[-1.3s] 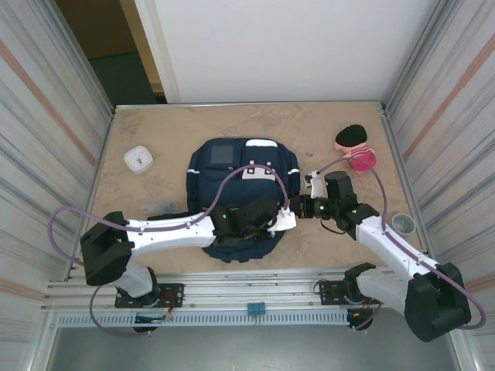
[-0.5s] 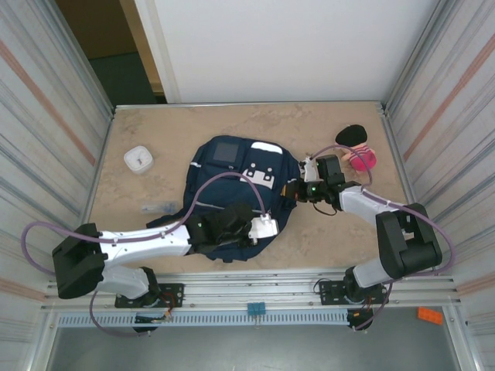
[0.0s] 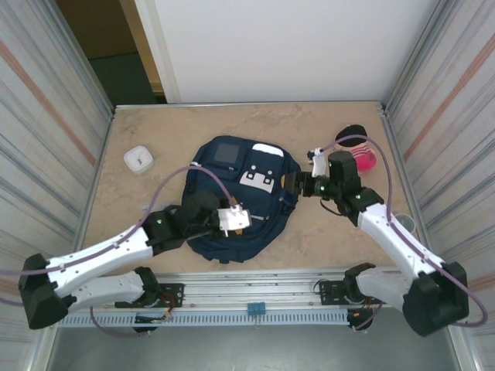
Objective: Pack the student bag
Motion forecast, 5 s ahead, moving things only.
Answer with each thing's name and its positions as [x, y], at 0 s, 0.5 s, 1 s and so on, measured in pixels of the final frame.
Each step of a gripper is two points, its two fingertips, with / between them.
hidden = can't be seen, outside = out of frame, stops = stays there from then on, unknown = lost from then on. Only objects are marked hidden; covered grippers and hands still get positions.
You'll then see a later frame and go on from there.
left gripper: [241, 233]/[234, 199] [235, 230]/[230, 205] [230, 226]/[226, 210] [224, 222]/[222, 216] [224, 215]/[222, 209] stops
right gripper: [282, 184]/[282, 179] [278, 192]/[278, 187] [274, 200]/[274, 196] [270, 208]/[271, 204] [261, 203]/[261, 199] [257, 199]/[258, 196] [260, 200]/[261, 197] [264, 200]/[265, 197] [264, 202]/[265, 198] [259, 205]/[261, 201] [260, 210]/[265, 204]

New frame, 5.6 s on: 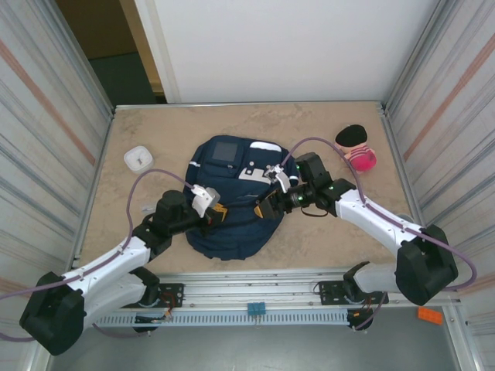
left gripper: [227, 211]/[224, 206] [227, 210]/[224, 206] [231, 209]/[228, 206] [234, 209]/[231, 205] [234, 206]/[230, 202] [234, 208]/[231, 204] [235, 209]/[232, 205] [234, 209]/[229, 202] [235, 204]/[224, 192] [237, 209]/[229, 199] [239, 217]/[238, 213]
right gripper: [254, 210]/[259, 202] [258, 206]/[260, 202] [252, 209]/[254, 205] [246, 213]/[247, 208] [254, 205]/[271, 192] [256, 201]/[257, 195] [255, 203]/[266, 190] [256, 206]/[265, 189] [253, 209]/[258, 198] [250, 209]/[253, 202] [248, 209]/[250, 203]

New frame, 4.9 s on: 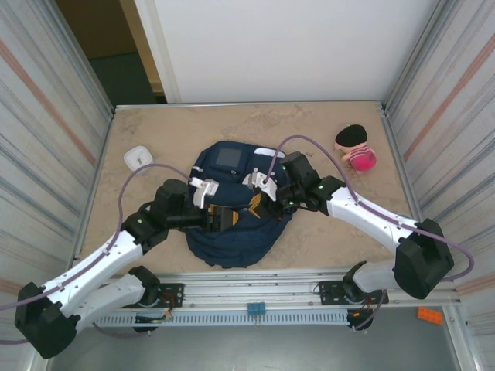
navy blue backpack: [239, 202] [239, 202] [239, 202] [239, 202] [239, 202] [239, 202] [247, 203] [250, 204] [253, 205] [257, 207] [260, 209]
left gripper: [238, 217]/[237, 213] [243, 215]/[242, 211] [240, 216]/[239, 213] [241, 215]/[240, 212] [241, 214]/[241, 211] [242, 213]/[241, 210] [228, 217]/[227, 214] [224, 217]/[223, 214] [218, 212]/[216, 206] [207, 203]/[204, 193] [196, 198]/[190, 187]
right gripper: [248, 209]/[251, 203] [247, 209]/[250, 203] [247, 209]/[249, 203] [247, 209]/[250, 203] [248, 209]/[250, 203] [248, 209]/[251, 203] [255, 212]/[259, 196] [245, 213]/[248, 200] [243, 209]/[246, 200] [253, 201]/[256, 194] [259, 196]/[262, 190]

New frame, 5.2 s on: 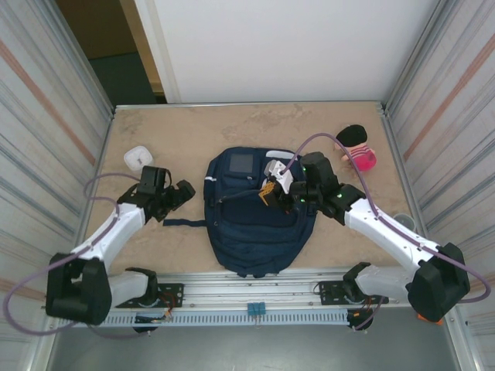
clear plastic stationery case: hidden [159, 208] [159, 208] [164, 219] [167, 220] [167, 220] [168, 217] [179, 209] [215, 212] [240, 221] [254, 220]
left gripper: [190, 199]/[183, 189] [172, 212]/[176, 194] [166, 215]/[172, 198] [162, 232]/[173, 211] [155, 234]/[172, 214] [156, 229]/[175, 214] [160, 221]/[172, 214] [173, 212]/[183, 205] [208, 215]/[218, 203] [230, 227]/[242, 212] [245, 225]/[256, 212]

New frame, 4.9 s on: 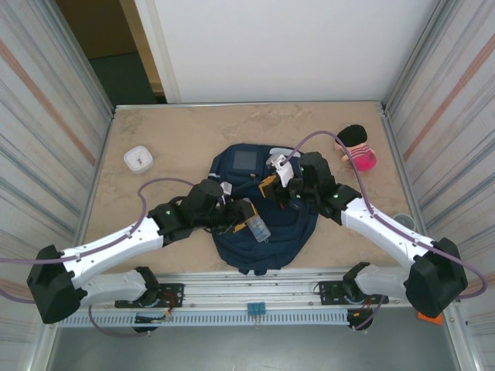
navy blue backpack: [262, 206] [262, 206] [262, 206] [262, 206] [262, 206] [268, 203] [269, 202] [271, 202] [271, 202] [271, 202] [264, 202]
clear plastic stationery case: [254, 221] [253, 216] [254, 211] [256, 207] [258, 208] [265, 202] [266, 202] hidden hidden hidden hidden
left gripper: [244, 226]/[256, 213] [245, 221]/[256, 208] [245, 221]/[257, 207] [246, 221]/[258, 207] [252, 222]/[263, 209] [261, 216]/[269, 203] [253, 213]/[254, 202] [235, 206]/[232, 196] [233, 202]/[230, 193] [235, 203]/[232, 194] [237, 220]/[235, 210]
right gripper: [259, 186]/[261, 182] [255, 191]/[258, 186] [255, 191]/[257, 187] [255, 192]/[257, 187] [256, 193]/[258, 188] [260, 189]/[263, 185] [262, 193]/[264, 188] [258, 214]/[261, 206] [266, 212]/[278, 199] [288, 221]/[292, 211] [291, 211]/[291, 202]

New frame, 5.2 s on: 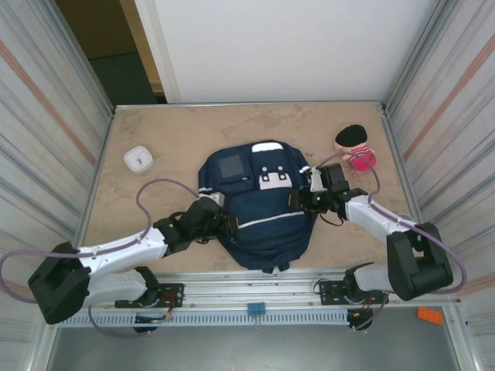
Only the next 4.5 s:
navy blue backpack: [260, 202] [251, 201] stops
left gripper: [238, 229]/[237, 219] [225, 226]/[227, 214] [221, 242]/[221, 235] [224, 241]/[223, 222] [225, 237]/[224, 211] [230, 240]/[229, 224] [239, 241]/[237, 235] [243, 241]/[241, 236] stops
right gripper: [289, 205]/[290, 196] [270, 213]/[282, 197] [265, 246]/[268, 224] [266, 245]/[267, 222] [269, 239]/[270, 219] [266, 231]/[267, 218] [263, 222]/[263, 215] [269, 225]/[269, 219] [271, 223]/[282, 230] [270, 219]/[284, 233]

